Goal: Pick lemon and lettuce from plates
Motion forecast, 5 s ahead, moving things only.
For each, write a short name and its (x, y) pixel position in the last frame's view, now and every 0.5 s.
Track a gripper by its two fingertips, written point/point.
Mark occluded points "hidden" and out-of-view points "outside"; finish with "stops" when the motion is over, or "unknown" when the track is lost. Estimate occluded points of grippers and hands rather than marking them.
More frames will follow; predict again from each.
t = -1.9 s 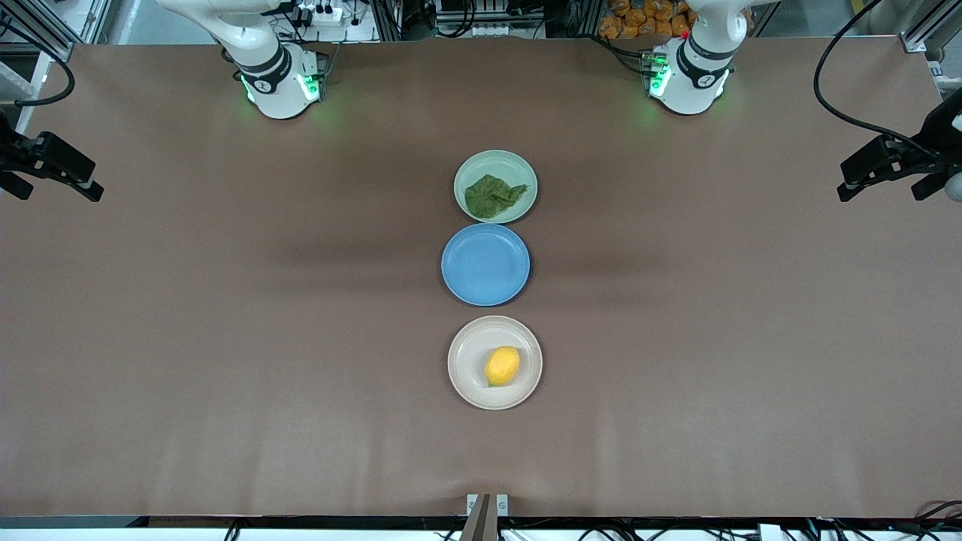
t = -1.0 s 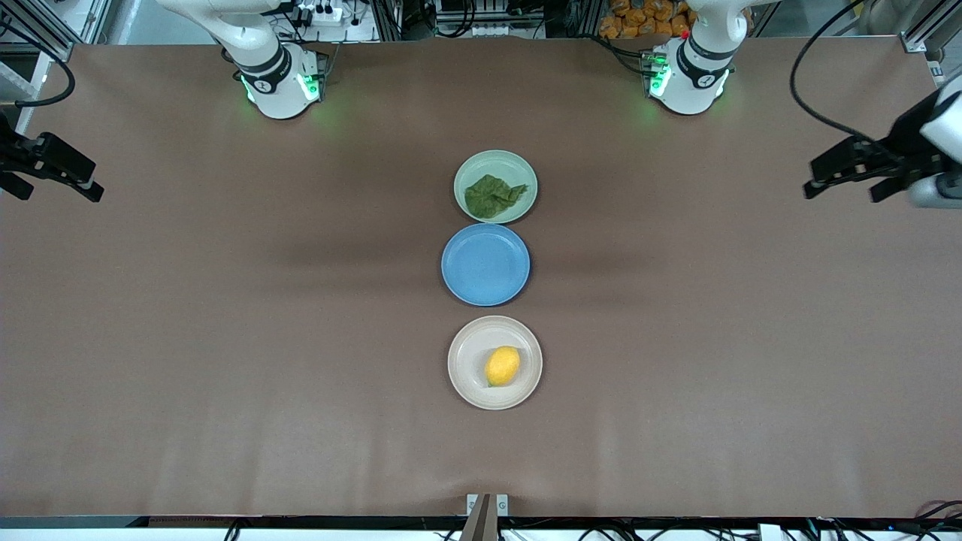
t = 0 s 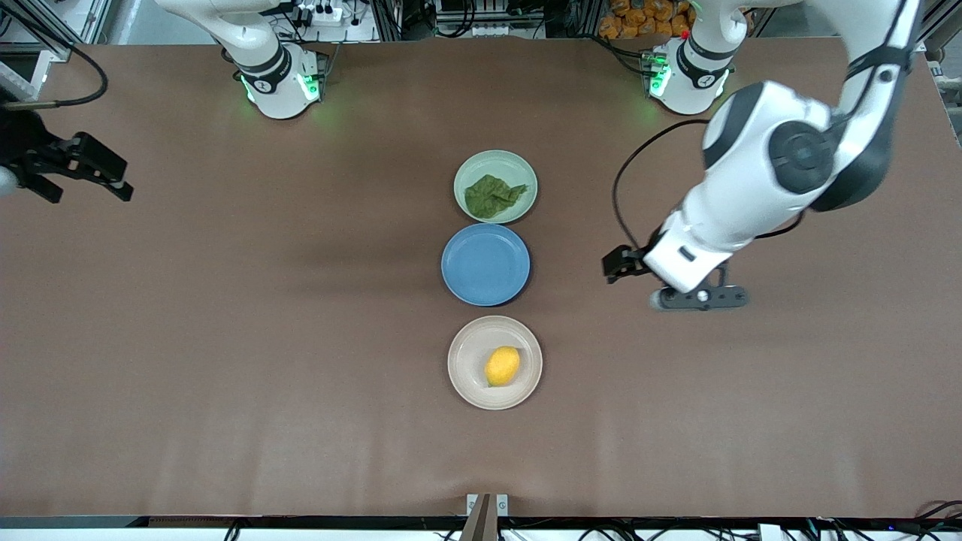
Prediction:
robot's left gripper: (610, 279)/(660, 278) (574, 289)/(622, 284) (525, 227)/(569, 221) (519, 204)/(561, 197) (488, 190)/(528, 181) (475, 185)/(511, 177) (476, 189)/(511, 181) (473, 206)/(506, 198) (476, 209)/(496, 204) (495, 202)/(496, 201) (501, 191)/(502, 191)
robot's right gripper: (64, 198)/(129, 196) (128, 205)/(188, 200) (225, 199)/(281, 200) (281, 214)/(335, 217) (306, 239)/(358, 244) (322, 248)/(372, 254) (356, 269)/(403, 279) (399, 300)/(441, 315) (423, 325)/(461, 344) (453, 339)/(489, 357) (466, 345)/(501, 362)

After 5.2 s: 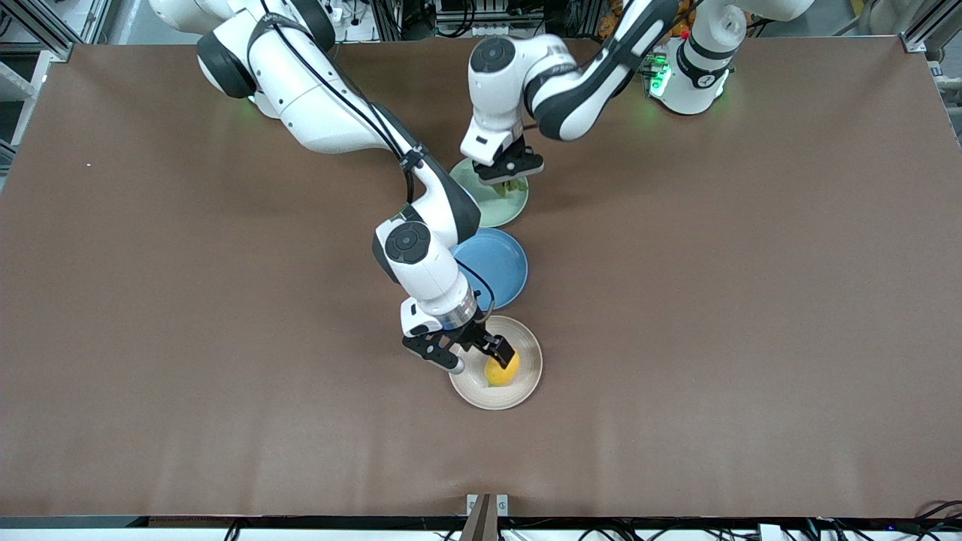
yellow lemon: (502, 365) (502, 365) (502, 365) (502, 365) (501, 366) (500, 368) (497, 368) (488, 368) (426, 366) (322, 359) (250, 343)
green lettuce leaf: (504, 177) (526, 146) (594, 174) (661, 215) (679, 233) (696, 250) (718, 268) (741, 286) (738, 305) (722, 318) (709, 321)
robot's left gripper: (503, 182)/(504, 182) (525, 149)/(526, 149) (597, 175)/(599, 175) (668, 227)/(669, 227) (701, 253)/(702, 253) (706, 266)/(707, 266) (724, 276)/(725, 276) (748, 298)/(749, 298) (743, 316)/(745, 316) (726, 330)/(728, 330) (710, 329)/(712, 329)
robot's right gripper: (469, 349)/(504, 365) (474, 359)/(507, 374) (479, 361)/(512, 375) (480, 362)/(512, 376) (483, 363)/(514, 376) (488, 366)/(511, 376) (487, 366)/(510, 375) (479, 364)/(503, 375) (417, 368)/(443, 379) (301, 359)/(329, 368) (228, 348)/(254, 357)

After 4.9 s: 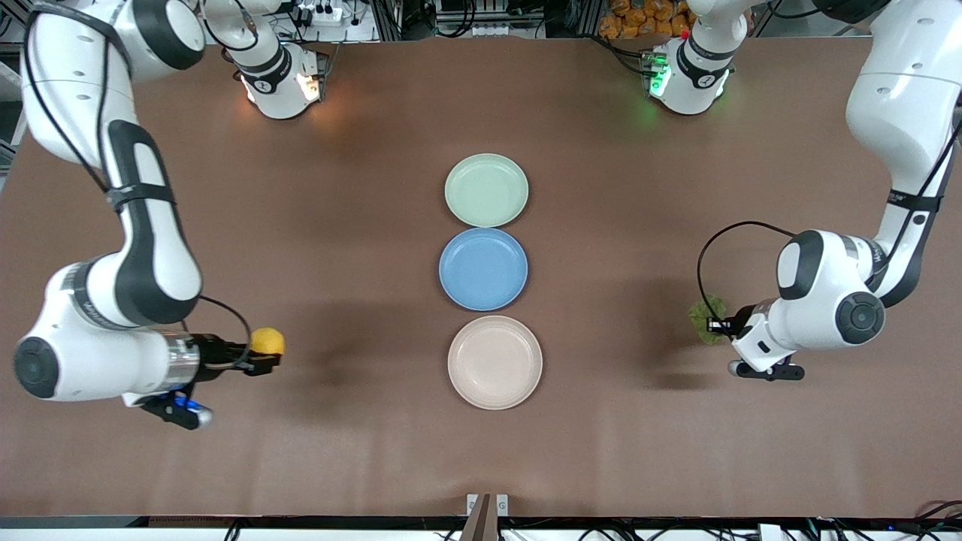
yellow lemon: (266, 347) (210, 334) (205, 322) (217, 313) stops
robot's left gripper: (714, 330)/(716, 330) (708, 330)/(718, 330) (722, 337)/(762, 338) (776, 306)/(831, 306) (804, 250)/(868, 248) (804, 219)/(869, 217) (801, 201)/(866, 199) (818, 181)/(882, 179) (838, 168)/(903, 165) (836, 170)/(899, 167) (822, 186)/(883, 183)
robot's right gripper: (250, 349)/(276, 359) (190, 336)/(215, 342) (189, 324)/(213, 329) (199, 315)/(224, 320) (188, 307)/(223, 314) (140, 294)/(181, 300) (77, 246)/(128, 251) (46, 209)/(104, 215) (12, 191)/(73, 200) stops

